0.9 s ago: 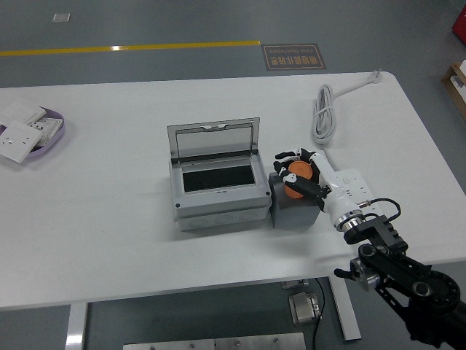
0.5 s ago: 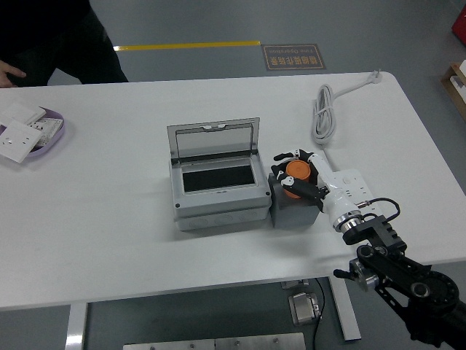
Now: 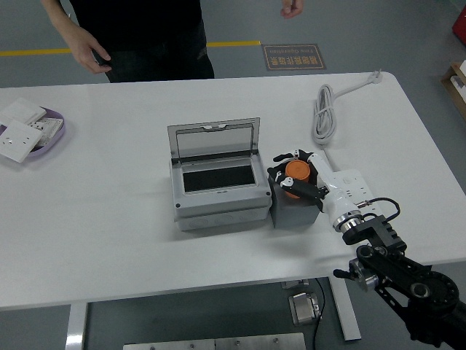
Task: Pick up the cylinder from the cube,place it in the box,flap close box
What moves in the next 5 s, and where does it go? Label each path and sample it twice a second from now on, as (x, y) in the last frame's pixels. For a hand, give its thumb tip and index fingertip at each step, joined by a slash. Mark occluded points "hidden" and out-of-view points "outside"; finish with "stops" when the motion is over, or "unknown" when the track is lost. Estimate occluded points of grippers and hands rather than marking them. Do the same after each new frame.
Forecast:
orange cylinder: (296, 179) (296, 179) (296, 178) (297, 170) (273, 159) (228, 163) (207, 172) (210, 174) (218, 174) (224, 184) (224, 184)
white and black robot hand: (269, 170)/(273, 160) (267, 171)/(274, 160) (275, 167)/(273, 159) (277, 160)/(275, 150) (254, 156)/(248, 145) (206, 169)/(198, 159) (185, 183)/(177, 171) (192, 186)/(183, 175) (199, 186)/(191, 174) (178, 205)/(188, 166) (178, 155)/(194, 122)
human hand on the left: (109, 59)/(111, 69) (181, 121)/(165, 148) (191, 133)/(169, 165) (193, 130)/(171, 167) (193, 129)/(171, 167) stops
human hand on the right: (286, 12)/(284, 17) (234, 119)/(262, 140) (236, 129)/(262, 155) (238, 126)/(264, 156) (237, 125)/(266, 155) (237, 124)/(265, 156) (238, 124)/(264, 157) (240, 124)/(264, 157) (240, 124)/(264, 157) stops

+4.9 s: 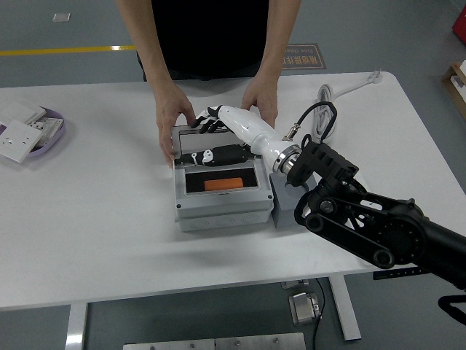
grey box with transparent lid: (221, 178) (221, 179) (222, 185) stops
white and black robot hand: (175, 161)/(191, 126) (190, 129)/(202, 105) (190, 173)/(199, 143) (191, 217)/(196, 181) (230, 162)/(238, 134) (267, 127)/(277, 108) (287, 117)/(299, 100) (295, 113)/(307, 96) (308, 103)/(317, 90) (323, 90)/(329, 82) (325, 87)/(328, 77)
human hand on the right: (242, 121)/(265, 154) (242, 122)/(264, 157) (242, 129)/(266, 153) (246, 129)/(264, 152) (72, 89)/(83, 96) outside outside outside outside outside outside

